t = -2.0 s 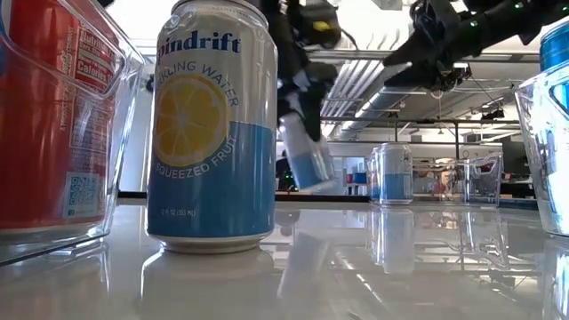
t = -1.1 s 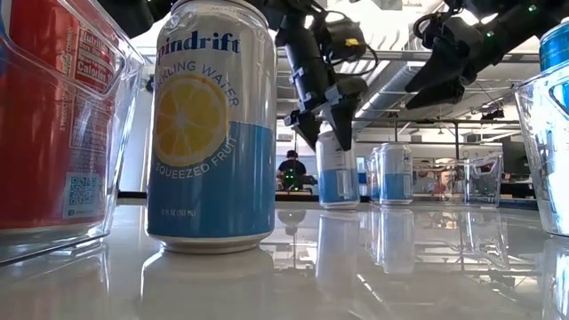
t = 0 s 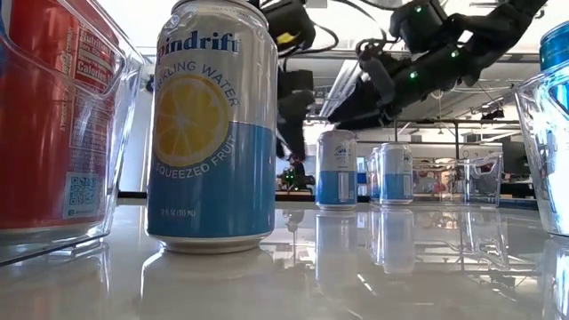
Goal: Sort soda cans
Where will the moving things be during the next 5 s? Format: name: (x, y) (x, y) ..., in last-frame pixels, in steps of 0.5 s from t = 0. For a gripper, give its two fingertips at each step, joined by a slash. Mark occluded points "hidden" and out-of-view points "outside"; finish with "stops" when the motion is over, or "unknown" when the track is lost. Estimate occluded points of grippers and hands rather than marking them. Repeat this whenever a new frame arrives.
white and blue Spindrift can: (337, 170) (343, 170) (344, 170) (342, 170) (354, 160) (385, 116) (411, 133) (417, 165) (417, 172) stops
robot's left gripper: (282, 159)/(300, 163) (326, 165)/(346, 166) (316, 152)/(344, 156) (314, 151)/(344, 154) (303, 139)/(335, 144) (291, 138)/(323, 145) (291, 138)/(324, 144) (292, 138)/(324, 144) (293, 137)/(325, 143) (304, 126)/(332, 127) outside
robot's right gripper: (329, 133)/(336, 141) (329, 143)/(337, 150) (337, 146)/(338, 152) (335, 146)/(336, 152) (338, 146)/(338, 150) (374, 85)/(380, 91) (407, 113)/(420, 114) (401, 152)/(415, 155) (399, 162)/(415, 164) (400, 128)/(415, 131) (392, 79)/(396, 96)

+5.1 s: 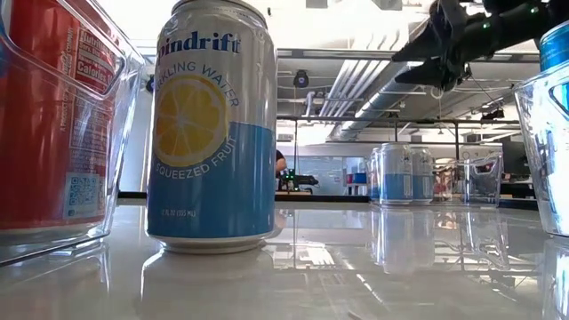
white and blue Spindrift can: (212, 127) (225, 129) (238, 132) (294, 136) (337, 156) (347, 168) (356, 167) (365, 167) stops
robot's left gripper: outside (265, 53)/outside (255, 101)/(209, 60) (311, 109)/(314, 98) (330, 146)/(349, 134) (343, 143)/(362, 134) (326, 132)/(345, 138) (298, 116)/(318, 130) (338, 158)/(361, 172) (345, 164)/(373, 180) (330, 167)/(360, 182)
robot's right gripper: (392, 74)/(394, 92) (394, 62)/(393, 82) (397, 60)/(394, 82) (398, 59)/(394, 82) (402, 86)/(403, 106) (380, 115)/(376, 127) (374, 142)/(368, 150) (387, 113)/(375, 127) (390, 145)/(386, 149) (394, 150)/(393, 149) (360, 139)/(367, 146)

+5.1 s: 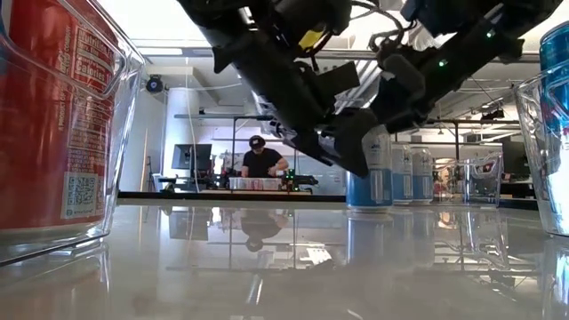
white and blue Spindrift can: (369, 167) (374, 160) (398, 126) (408, 142) (418, 157) (429, 172) stops
robot's left gripper: (333, 166)/(364, 179) (338, 156)/(372, 168) (337, 156)/(372, 168) (337, 157)/(371, 169) (337, 157)/(371, 169) (337, 157)/(372, 169) (338, 156)/(373, 168) (333, 154)/(367, 168) (300, 108)/(330, 120) (263, 77)/(293, 85) (258, 77)/(289, 84)
robot's right gripper: (356, 147)/(365, 153) (359, 150)/(365, 154) (385, 107)/(392, 113) (419, 111)/(433, 110) (418, 138)/(431, 140) (413, 153)/(428, 155) (414, 134)/(430, 136) (431, 146)/(438, 149) (405, 144)/(408, 147) (359, 145)/(372, 144) (362, 170)/(373, 168)

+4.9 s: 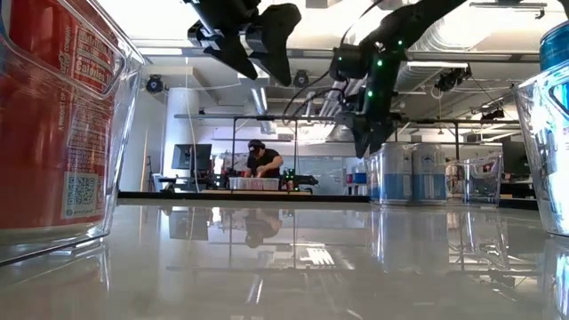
white and blue Spindrift can: (429, 172) (429, 172) (431, 173) (434, 173) (436, 173) (433, 173) (424, 173) (411, 172) (381, 171) (333, 169) (314, 167)
white and blue Spindrift can: (396, 173) (396, 173) (399, 173) (401, 173) (403, 172) (401, 172) (395, 172) (385, 171) (362, 170) (321, 168) (300, 164)
white and blue Spindrift can: (384, 175) (384, 175) (384, 175) (385, 174) (385, 174) (382, 174) (372, 174) (357, 173) (326, 171) (279, 167) (257, 162)
clear plastic bin: (435, 180) (435, 180) (435, 180) (435, 180) (436, 180) (431, 180) (415, 180) (396, 178) (358, 177) (307, 173) (283, 169)
robot's left gripper: (258, 78)/(289, 85) (259, 76)/(290, 82) (259, 76)/(291, 81) (259, 76)/(291, 81) (260, 76)/(292, 80) (260, 76)/(292, 80) (260, 75)/(292, 80) (249, 49)/(278, 45) (232, 20)/(258, 10) (220, 24)/(247, 16) (214, 22)/(241, 13)
robot's right gripper: (359, 167)/(370, 165) (365, 173)/(373, 171) (363, 174)/(372, 171) (359, 171)/(374, 167) (359, 187)/(372, 182) (361, 185)/(363, 185) (352, 185)/(353, 185) (342, 185)/(343, 185) (321, 182)/(321, 182) (283, 167)/(283, 167) (268, 158)/(268, 158)

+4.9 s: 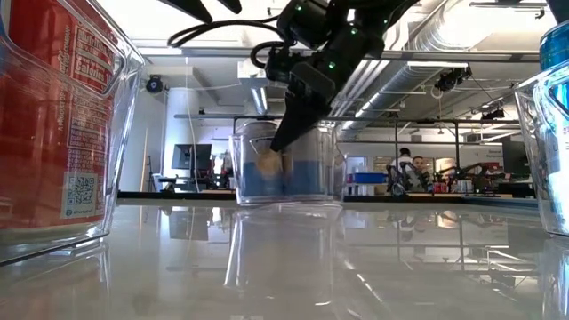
white and blue Spindrift can: (314, 167) hidden hidden hidden hidden hidden (292, 172) (286, 171) hidden hidden hidden
white and blue Spindrift can: (304, 164) (285, 166) (267, 168) (267, 168) (267, 168) (267, 168) (275, 169) (275, 167) (268, 167) stops
white and blue Spindrift can: (260, 162) (244, 164) (227, 166) (227, 166) (227, 166) (227, 166) (236, 168) (232, 167) (226, 166) stops
clear plastic bin: (287, 169) (268, 171) (249, 173) (249, 173) (249, 173) (249, 173) (260, 174) (255, 174) (249, 173) stops
robot's left gripper: (214, 22)/(241, 13) (207, 26)/(235, 18) stops
robot's right gripper: (271, 158)/(271, 158) (256, 174)/(256, 174) (248, 166)/(248, 166) (247, 164)/(247, 164) (246, 160)/(247, 161) (279, 163)/(277, 160) (277, 165)/(277, 164) (272, 160)/(272, 160) (272, 160)/(271, 160) (275, 155)/(271, 154) (364, 67)/(351, 80)

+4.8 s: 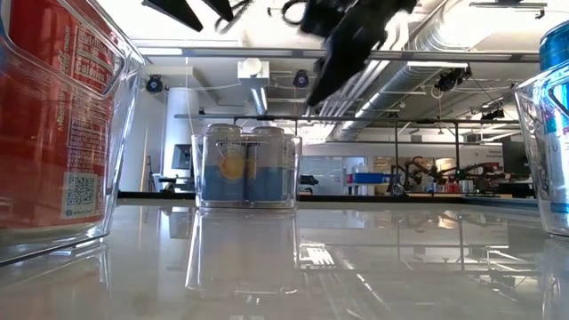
clear plastic bin: (548, 149) (548, 149) (548, 149) (544, 149) (524, 148) (499, 149) (480, 152) (470, 157) (465, 158) stops
blue and silver Red Bull can: (557, 124) (557, 124) (557, 124) (553, 125) (533, 129) (477, 130) (436, 134) (413, 140) (401, 143) stops
blue and silver Red Bull can: hidden hidden hidden hidden hidden hidden (527, 123) (498, 132) (483, 137) stops
robot's right gripper: (308, 118)/(303, 123) outside outside outside outside outside outside outside/(565, 173) (549, 147)/(509, 140) outside outside/(551, 102)

